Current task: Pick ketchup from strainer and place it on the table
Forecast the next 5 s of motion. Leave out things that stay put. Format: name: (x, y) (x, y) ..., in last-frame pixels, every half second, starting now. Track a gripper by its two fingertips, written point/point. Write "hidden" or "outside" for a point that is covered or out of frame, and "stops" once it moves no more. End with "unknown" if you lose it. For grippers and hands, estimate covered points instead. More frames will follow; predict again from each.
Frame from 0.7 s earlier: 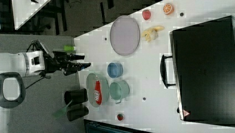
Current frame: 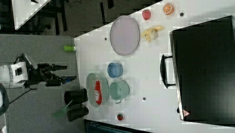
red ketchup bottle: (98, 91) (98, 91) (98, 91) (98, 91) (98, 91) (97, 91) (97, 91) (87, 86) (74, 79) (84, 72) (115, 66)
black robot gripper: (67, 68)/(76, 78) (63, 86)/(70, 90) (65, 97)/(71, 97) (78, 96)/(83, 96) (90, 95)/(95, 95) (96, 94)/(101, 94) (97, 93)/(100, 94) (87, 89)/(90, 89) (74, 83)/(77, 83) (84, 77)/(87, 77) (115, 71)/(119, 72)

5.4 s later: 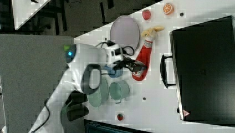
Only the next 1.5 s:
red ketchup bottle: (143, 61) (143, 64) (142, 68) (142, 72)
black robot gripper: (142, 66)/(146, 68) (131, 61)/(137, 64) (120, 57)/(129, 61) (109, 52)/(120, 57)

